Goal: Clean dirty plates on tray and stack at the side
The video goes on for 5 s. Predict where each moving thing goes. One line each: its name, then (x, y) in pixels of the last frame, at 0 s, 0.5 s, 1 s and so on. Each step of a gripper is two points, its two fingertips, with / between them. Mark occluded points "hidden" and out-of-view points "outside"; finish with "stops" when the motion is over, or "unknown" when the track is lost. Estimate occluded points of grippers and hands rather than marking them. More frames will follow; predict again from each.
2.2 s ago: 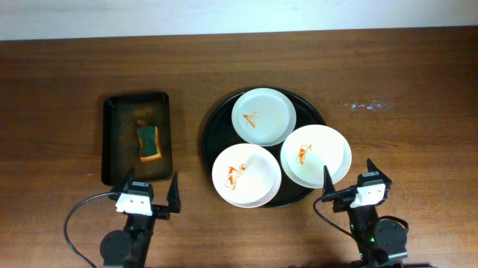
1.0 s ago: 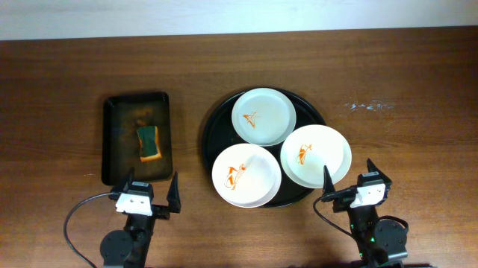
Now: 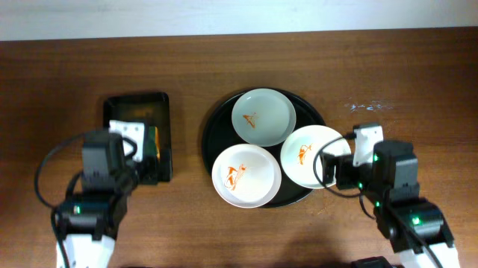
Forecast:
green and orange sponge: (149, 144) (149, 144) (149, 144) (153, 140) (159, 131) (166, 122) (163, 118) (221, 125) (275, 137) (262, 146) (257, 146)
cream white plate: (316, 156) (316, 156) (316, 156) (316, 156) (316, 156) (316, 156) (315, 156) (303, 155) (282, 154) (262, 155) (261, 155)
robot's left gripper: (129, 156)/(170, 158) (129, 128)/(154, 127) (145, 144)/(159, 143) (144, 142)/(157, 141) (151, 145)/(151, 145) (163, 121)/(163, 121) (157, 119)/(157, 119) (230, 123)/(230, 123) (276, 135)/(276, 135) (257, 153)/(257, 153) (251, 143)/(251, 143)
robot's right gripper: (322, 155)/(361, 150) (316, 155)/(353, 148) (315, 156)/(352, 150) (315, 157)/(352, 151) (316, 156)/(353, 150) (348, 145)/(379, 159) (337, 163)/(349, 170) (338, 166)/(338, 166) (307, 161)/(307, 161) (297, 159)/(297, 159) (294, 161)/(294, 161)

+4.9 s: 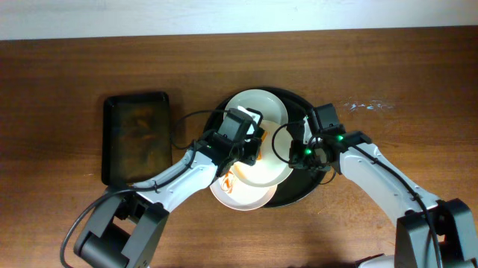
green and orange sponge: (257, 144) (256, 153) (247, 155) (201, 127) (188, 120) (187, 120) (187, 121) (187, 122) (187, 123) (187, 123) (201, 136)
cream white plate: (261, 154) (262, 158) (262, 158) (283, 140) (306, 127) (315, 119) (403, 121) (396, 138) stops
robot's left gripper: (254, 143)/(254, 143) (252, 148)/(252, 148) (241, 155)/(241, 155) (196, 124)/(196, 124) (182, 122)/(182, 122) (182, 122)/(182, 122) (182, 123)/(182, 123) stops
robot's right gripper: (293, 160)/(293, 160) (295, 162)/(295, 162) (295, 162)/(295, 162) (310, 144)/(310, 144) (340, 124)/(340, 124) (345, 116)/(345, 116) (438, 136)/(438, 136) (325, 147)/(349, 157) (261, 186)/(290, 188) (263, 189)/(279, 193) (269, 193)/(269, 193)

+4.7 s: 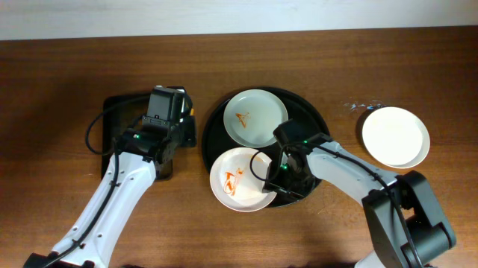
green and orange sponge: (187, 124) (211, 145) (236, 166) (252, 178) (233, 158) (227, 148) (250, 169) (253, 179) (248, 171) (245, 165) (256, 177)
pale pink plate: (244, 179) (250, 179) (255, 178) (260, 178) stops
robot's left gripper: (182, 127)/(182, 127) (201, 131)/(201, 131) (249, 178)/(249, 178) (255, 177)/(255, 177) (238, 170)/(238, 170) (217, 138)/(217, 138) (260, 178)/(260, 178) (242, 174)/(242, 174) (255, 180)/(255, 180) (251, 172)/(251, 172) (265, 174)/(265, 174)
robot's right gripper: (264, 191)/(278, 197) (288, 184)/(288, 184) (291, 182)/(292, 182) stops

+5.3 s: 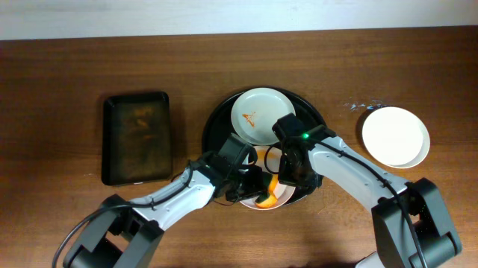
green and orange sponge: (267, 191) (240, 160) (205, 142) (189, 146) (189, 146) (189, 146) (189, 146) (199, 144) (217, 146) (237, 151) (249, 148)
pale pink plate: (264, 177) (263, 177) (294, 160) (326, 125) (353, 118) (393, 136) stops
pale grey-green plate: (264, 117) (264, 117) (264, 117) (264, 117) (264, 117) (264, 117) (264, 117) (268, 137) (270, 155) (267, 157) (264, 158)
robot's left gripper: (266, 190)/(266, 190) (232, 165)/(232, 165) (185, 146)/(185, 146) (185, 146)/(185, 146) (185, 146)/(185, 146) (185, 146)/(185, 146) (185, 147)/(185, 147) (185, 147)/(185, 147) (239, 147)/(239, 147) (265, 168)/(265, 168) (240, 149)/(240, 149)
robot's right gripper: (295, 183)/(295, 183) (294, 183)/(294, 183) (326, 149)/(326, 149) (361, 113)/(361, 113) (393, 117)/(393, 117) (433, 143)/(440, 149) (299, 116)/(318, 119) (294, 141)/(294, 141) (297, 163)/(297, 163) stops

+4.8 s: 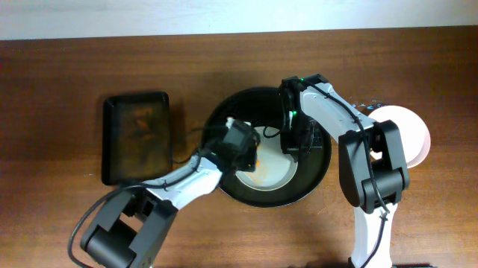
green and orange sponge: (250, 155) (246, 134) (251, 140) (255, 146) (251, 150) (223, 145) (207, 138) (219, 139) (210, 135) (184, 142) (154, 150)
robot's left gripper: (247, 155)/(247, 155) (242, 134)/(242, 134) (249, 139)/(249, 139) (230, 127)/(230, 127) (255, 161)/(255, 161) (217, 129)/(217, 129) (207, 132)/(207, 132) (216, 145)/(216, 145) (221, 144)/(221, 144) (167, 130)/(167, 130) (151, 156)/(152, 156)

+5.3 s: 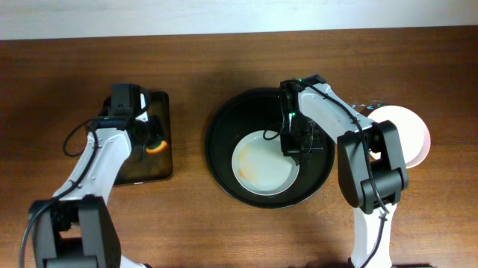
green and orange sponge: (155, 140) (155, 150) stops
pale grey-green plate: (266, 163) (266, 163) (281, 149) (296, 134) (338, 123) (389, 118) (405, 129) (397, 137) stops
robot's left gripper: (153, 136)/(153, 136) (131, 138)/(151, 131) (153, 150)/(172, 145) (153, 149)/(172, 144) (153, 149)/(172, 144) (153, 149)/(172, 144) (153, 149)/(173, 144) (145, 160)/(180, 154) (131, 170)/(171, 168) (127, 177)/(168, 177) (127, 178)/(168, 177)
robot's right gripper: (298, 165)/(298, 165) (298, 165)/(298, 165) (315, 134)/(315, 134) (331, 108)/(331, 108) (336, 106)/(336, 106) (446, 126)/(446, 126) (436, 139)/(439, 143) (360, 125)/(386, 134) (329, 153)/(369, 154) (329, 168)/(368, 169) (340, 167)/(379, 165)

